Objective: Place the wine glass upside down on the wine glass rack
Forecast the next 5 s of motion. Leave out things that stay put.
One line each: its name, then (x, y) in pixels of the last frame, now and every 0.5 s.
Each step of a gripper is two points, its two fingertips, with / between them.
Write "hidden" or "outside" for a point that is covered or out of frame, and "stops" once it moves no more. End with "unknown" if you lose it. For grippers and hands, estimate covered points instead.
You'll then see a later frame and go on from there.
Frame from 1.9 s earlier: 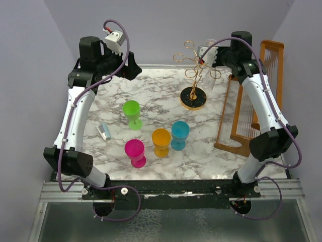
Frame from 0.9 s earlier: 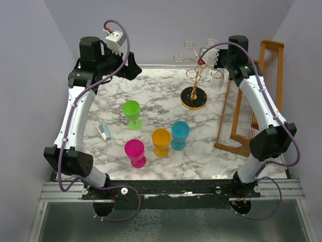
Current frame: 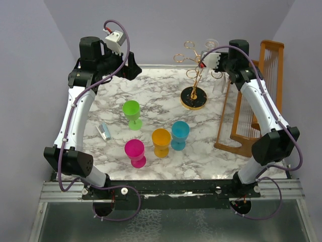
green wine glass: (132, 114) (132, 114) (132, 114) (132, 114) (132, 114) (132, 114) (132, 114) (132, 114) (139, 93) (148, 68) (161, 49)
robot's left gripper: (126, 63)/(141, 70) (126, 64)/(141, 70) (125, 63)/(141, 70) (125, 63)/(141, 71) (120, 72)/(135, 83) (117, 87)/(129, 98) (124, 99)/(131, 107) (127, 106)/(129, 107) (131, 93)/(132, 93) (137, 63)/(138, 63) (149, 43)/(150, 44)
robot's right gripper: (230, 60)/(231, 55) (230, 64)/(232, 58) (234, 65)/(237, 55) (229, 71)/(239, 57) (213, 78)/(223, 63) (207, 81)/(215, 65) (206, 83)/(213, 67) (204, 86)/(211, 70) (206, 80)/(216, 64) (214, 66)/(230, 54) (213, 56)/(231, 44)

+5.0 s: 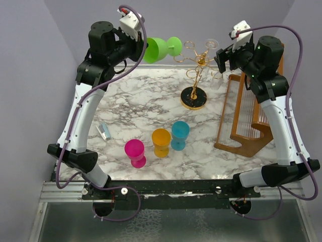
green wine glass: (160, 49) (170, 47) (172, 50) (174, 51) (174, 51) (174, 51) (175, 51) (181, 43) (189, 34) (196, 24) (206, 17)
robot's left gripper: (148, 44)/(148, 44) (156, 42)/(156, 43) (158, 45)/(159, 45) (159, 46)/(160, 47) (160, 47)/(160, 47) (160, 45)/(160, 45) (161, 46)/(161, 47) (163, 48)/(164, 48) (161, 49)/(166, 53) (144, 49)/(158, 59) (136, 51)/(153, 62)
robot's right gripper: (214, 57)/(232, 45) (200, 59)/(214, 47) (197, 61)/(208, 53) (195, 64)/(204, 58) (193, 65)/(200, 59) (194, 63)/(200, 58) (197, 55)/(201, 52) (197, 55)/(198, 54) (203, 46)/(204, 46) (220, 21)/(222, 21) (232, 10)/(233, 9)

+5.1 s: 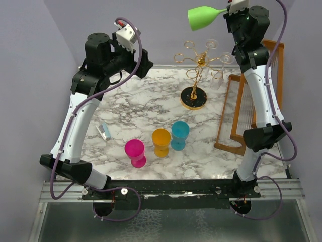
green wine glass: (208, 16) (207, 16) (206, 17) (203, 23) (197, 35) (195, 40) (194, 43) (194, 46) (194, 51) (193, 53) (192, 55)
robot's right gripper: (232, 10)/(233, 10) (228, 8)/(229, 8) (223, 10)/(224, 10) (217, 14)/(218, 13) (208, 24)/(209, 23) (202, 28)/(203, 27) (201, 30)/(201, 29) (200, 32)/(200, 31) (198, 37)/(199, 36) (197, 39)/(197, 38) (195, 40)/(195, 40)

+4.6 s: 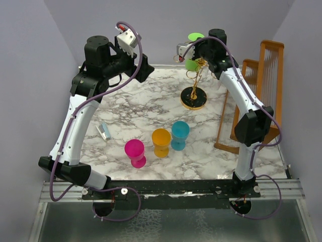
green wine glass: (193, 54) (192, 55) (191, 56) (188, 57) (187, 56) (185, 56) (185, 57) (184, 59) (183, 63) (182, 61) (181, 60)
robot's right gripper: (196, 40)/(196, 39) (195, 41)/(195, 40) (194, 42)/(194, 41) (191, 42)/(191, 41) (189, 42)/(189, 41) (187, 41)/(187, 40) (187, 43)/(187, 42) (184, 44)/(184, 43) (183, 50)/(183, 48) (183, 52)/(182, 47) (182, 54)/(182, 47)

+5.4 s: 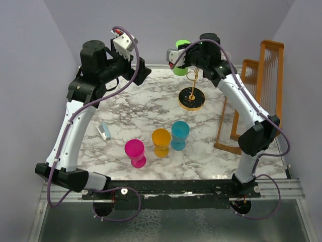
blue wine glass: (180, 135) (180, 135) (180, 135) (180, 135) (181, 136) (175, 122) (167, 104) (171, 80) (173, 60) (173, 57) (173, 56)
robot's left gripper: (135, 57)/(151, 70) (141, 73)/(155, 86) (168, 106)/(175, 120) (179, 122)/(181, 129) (182, 124)/(182, 125) (184, 119)/(184, 119) (161, 91)/(161, 91) (159, 68)/(160, 68) (158, 51)/(158, 51) (156, 48)/(157, 48) (158, 48)/(159, 48)
robot's right gripper: (182, 54)/(183, 45) (194, 59)/(201, 46) (214, 78)/(225, 66) (218, 80)/(229, 69) (219, 80)/(231, 69) (220, 77)/(237, 65) (213, 75)/(227, 61) (200, 73)/(211, 62) (197, 66)/(204, 62) (194, 66)/(198, 65) (194, 66)/(196, 65)

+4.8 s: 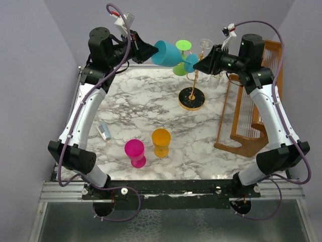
blue wine glass: (173, 56) (174, 56) (182, 59) (190, 61) (202, 81) (207, 89) (207, 88) (205, 84) (206, 83) stops
robot's left gripper: (158, 48)/(158, 48) (159, 48)/(159, 49) (158, 57)/(162, 59) (140, 62)/(151, 71) (137, 65)/(149, 75) stops
robot's right gripper: (194, 66)/(196, 66) (196, 64)/(196, 64) (201, 60)/(202, 59) (214, 55)/(215, 54) (224, 68)/(225, 67) (222, 73)/(223, 72) (218, 71)/(218, 70) (216, 68)/(217, 67) stops

